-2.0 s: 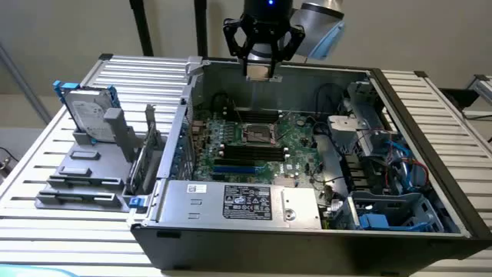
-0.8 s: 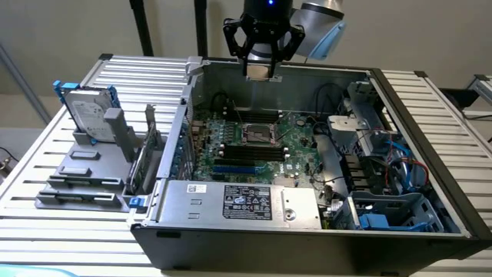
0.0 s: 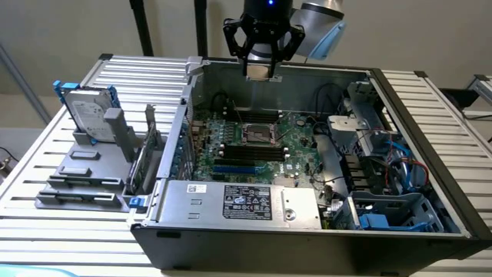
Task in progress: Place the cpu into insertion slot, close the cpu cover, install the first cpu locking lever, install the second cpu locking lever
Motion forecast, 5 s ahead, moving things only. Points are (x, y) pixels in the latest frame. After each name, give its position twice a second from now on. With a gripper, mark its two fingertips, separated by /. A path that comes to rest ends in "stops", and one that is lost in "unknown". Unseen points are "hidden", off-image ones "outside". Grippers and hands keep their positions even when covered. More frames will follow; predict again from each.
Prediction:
square silver CPU: (258, 72) (262, 73) (266, 73) (270, 74) (274, 74) stops
gripper: (269, 75)/(246, 73) (274, 76)/(252, 74) (283, 76)/(261, 74) (285, 77)/(263, 75) (286, 78)/(264, 75) (286, 78)/(264, 74) (287, 79)/(265, 74) stops

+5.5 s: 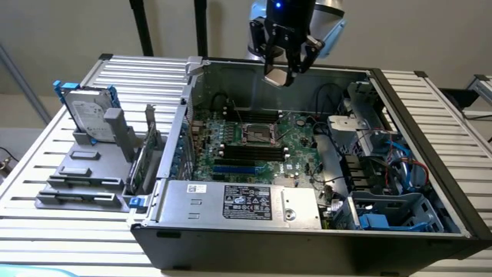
square silver CPU: (277, 78) (277, 79) (277, 81) (277, 82) (277, 83) (276, 85) (276, 88) (275, 90) (275, 93) (274, 95) (273, 98)
gripper: (288, 83)/(269, 75) (287, 85)/(270, 75) (287, 87)/(271, 76) (287, 88)/(272, 77) (286, 90)/(273, 79) (286, 92)/(274, 80) (285, 94)/(275, 81) (284, 97)/(276, 85) (282, 101)/(276, 88) (280, 102)/(275, 90) (278, 104)/(273, 92)

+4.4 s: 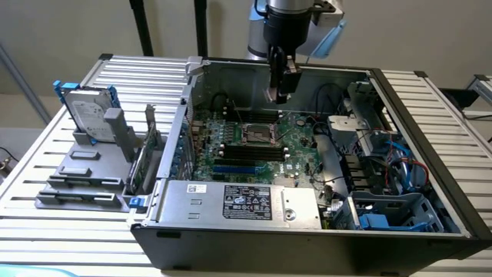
square silver CPU: (274, 95) (273, 97) (272, 99) (270, 101) (268, 103) (265, 106) (263, 108) (262, 111) (262, 113) stops
gripper: (281, 102)/(275, 89) (279, 104)/(274, 91) (276, 106)/(272, 93) (274, 109)/(270, 96) (272, 111)/(269, 99) (268, 114)/(266, 101) (265, 116)/(263, 104) (264, 119)/(263, 106) (264, 121)/(262, 109) stops

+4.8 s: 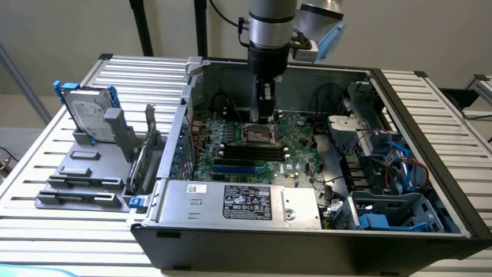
square silver CPU: (261, 116) (261, 119) (261, 121) (260, 123) (260, 126) (260, 128) stops
gripper: (263, 123)/(261, 111) (262, 125)/(261, 112) (262, 128)/(260, 115) (261, 131)/(260, 118) (261, 134)/(260, 121) (260, 136)/(259, 123) (260, 138)/(259, 125) stops

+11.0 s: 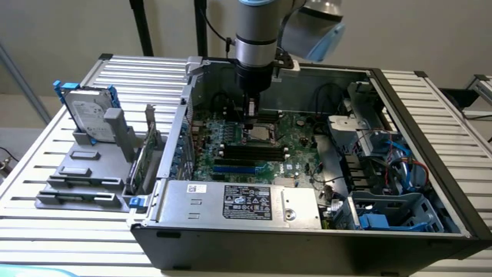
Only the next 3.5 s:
gripper: (248, 131)/(248, 127) (241, 128)/(241, 127) (241, 128)/(241, 127) (241, 128)/(241, 127) (241, 128)/(241, 127) (245, 127)/(245, 126) (254, 121)/(254, 121) (264, 116)/(264, 115)

